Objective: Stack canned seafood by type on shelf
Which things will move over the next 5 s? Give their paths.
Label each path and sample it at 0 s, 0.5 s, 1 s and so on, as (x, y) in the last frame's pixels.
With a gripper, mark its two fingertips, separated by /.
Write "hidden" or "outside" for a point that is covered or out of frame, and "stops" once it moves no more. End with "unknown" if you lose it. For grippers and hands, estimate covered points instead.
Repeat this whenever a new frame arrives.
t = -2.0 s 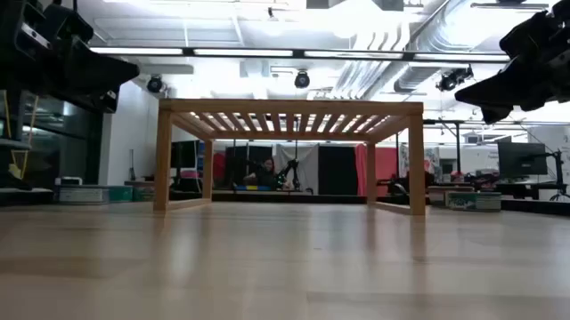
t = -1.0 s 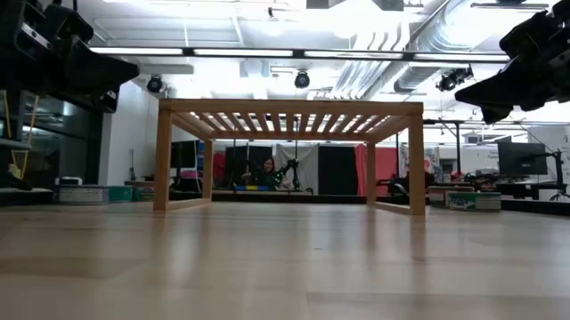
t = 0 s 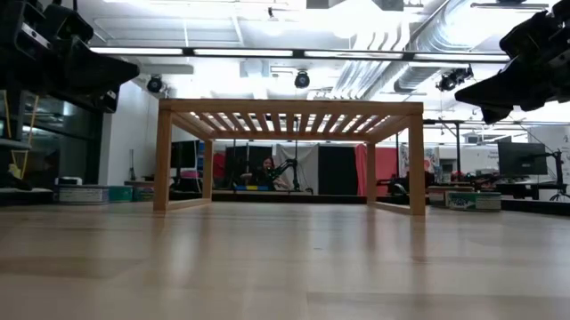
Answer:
robot's right gripper: (455, 99)/(455, 99) (455, 99)/(455, 99) (455, 99)/(455, 99) (455, 99)/(455, 99) (455, 99)/(455, 99) (455, 99)/(455, 99) (455, 99)/(455, 99) outside (466, 97)/(466, 97) (469, 173)/(470, 173) (476, 196)/(476, 196)

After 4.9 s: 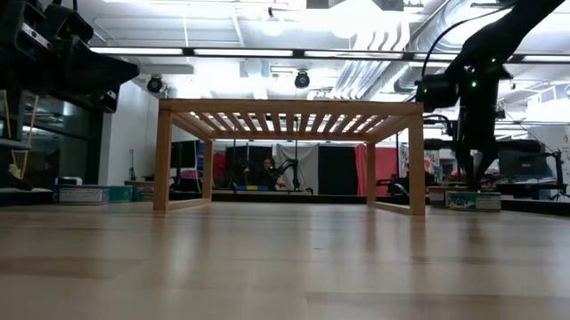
green tuna can: (474, 201) (508, 203) (514, 203) (517, 204) (517, 204) (541, 205) (564, 209) (568, 211) stops
slatted wooden shelf: (289, 156) (285, 156) (280, 156) (277, 156) (277, 156) (277, 156) (266, 154) (263, 153) (261, 153) (262, 154) (266, 156)
robot's right gripper: (473, 193)/(473, 193) (513, 196)/(513, 196) (520, 192)/(520, 192) (509, 190)/(509, 190) (506, 196)/(506, 196) (534, 199)/(534, 199) (568, 201)/(568, 201) outside (483, 145)/(483, 145) (364, 116)/(364, 116) (367, 125)/(367, 125)

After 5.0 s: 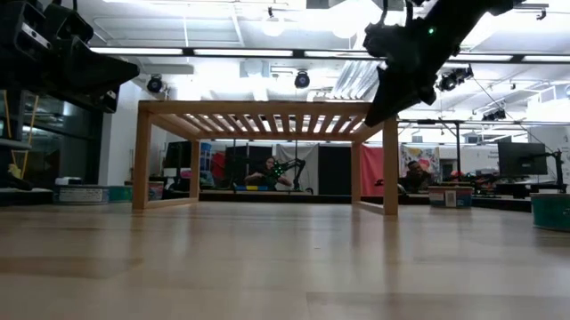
green tuna can: (568, 212) (568, 212) (568, 212) (568, 212) (568, 212) (568, 212) (519, 212) (409, 212) (385, 212) (383, 212) (364, 192)
robot's left gripper: (138, 72)/(138, 72) (138, 72)/(138, 72) (138, 71)/(138, 71) (138, 69)/(138, 69) (137, 58)/(137, 58) (163, 41)/(163, 41) (247, 75)/(247, 75) (322, 97)/(322, 97) (353, 151)/(353, 151) (340, 187)/(340, 187) (328, 196)/(328, 196)
robot's right gripper: (367, 125)/(367, 125) (535, 138)/(535, 138) outside (568, 132)/(568, 132) outside outside (521, 201)/(521, 201) (382, 198)/(382, 198) (465, 206)/(465, 206) (421, 223)/(421, 223) (383, 178)/(383, 178)

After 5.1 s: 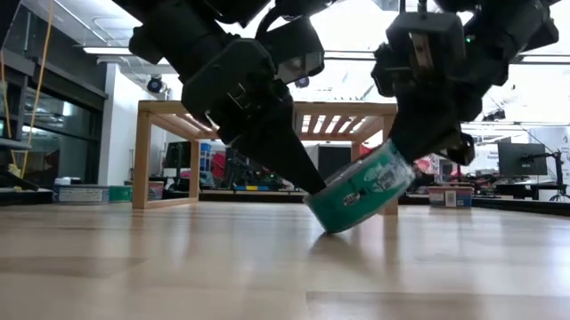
green tuna can: (359, 187) (328, 180) (328, 180) (329, 180) (330, 180) (330, 180) (324, 171) (224, 13) (258, 90) (253, 98) (250, 102)
robot's left gripper: (325, 198)/(325, 198) (324, 199)/(324, 199) (240, 138)/(240, 138) (180, 21)/(180, 21) outside outside outside outside outside outside outside
robot's right gripper: (378, 170)/(378, 170) (361, 145)/(361, 145) (339, 40)/(337, 45) (367, 91)/(335, 115) (360, 128)/(324, 137) (354, 150)/(318, 155) (339, 147)/(327, 148) (237, 12)/(241, 10) (263, 89)/(265, 82) (259, 101)/(262, 90) (260, 89)/(265, 82)

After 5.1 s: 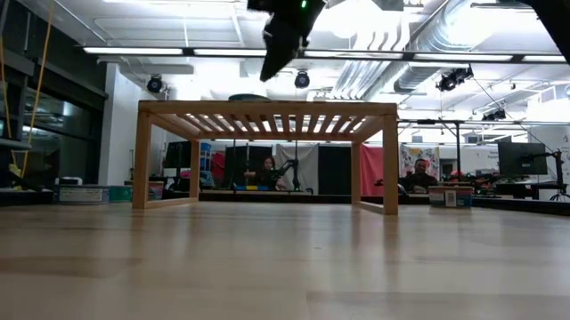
green tuna can: (249, 103) (249, 103) (249, 103) (256, 103) (266, 103) stops
slatted wooden shelf: (266, 156) (266, 156) (266, 156) (277, 156) (287, 156) stops
robot's left gripper: outside (174, 12)/(174, 12) (151, 104)/(151, 104) (165, 128)/(165, 128) (159, 119)/(159, 119) (131, 161)/(131, 161) (120, 175)/(120, 175) (119, 182)/(119, 182) (119, 186)/(119, 186) (118, 186)/(118, 186) (142, 167)/(142, 167)
robot's right gripper: (263, 79)/(268, 75) (355, 42)/(356, 51) (414, 26)/(420, 42) (424, 16)/(427, 33) (426, 17)/(428, 34) (418, 15)/(424, 33) (408, 10)/(416, 28) (408, 10)/(416, 28) (408, 10)/(416, 28) (408, 10)/(416, 28) (403, 17)/(413, 33)

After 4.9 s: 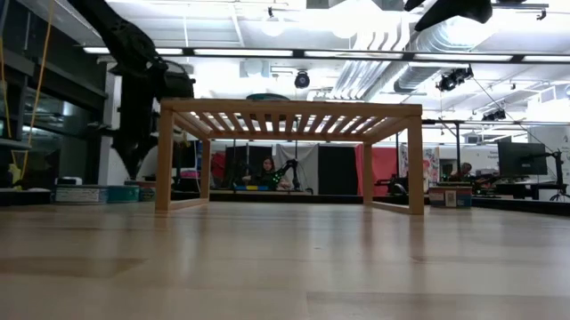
blue and pink can: (451, 197) (451, 197) (451, 197) (451, 197) (455, 198) (478, 199) (508, 200) (522, 202) (526, 205) (498, 207) (462, 209)
robot's left gripper: (135, 173)/(135, 173) (168, 120)/(168, 120) (194, 33)/(194, 33) outside outside outside outside outside outside outside (227, 37)/(227, 37)
robot's right gripper: (405, 14)/(414, 31) (409, 48)/(423, 58) (424, 75)/(439, 79) (444, 137)/(452, 138) (450, 177)/(450, 177) (458, 192)/(458, 192) (514, 191)/(514, 191) (523, 192)/(523, 192) (529, 192)/(529, 192) (454, 186)/(454, 186) (427, 69)/(427, 70)

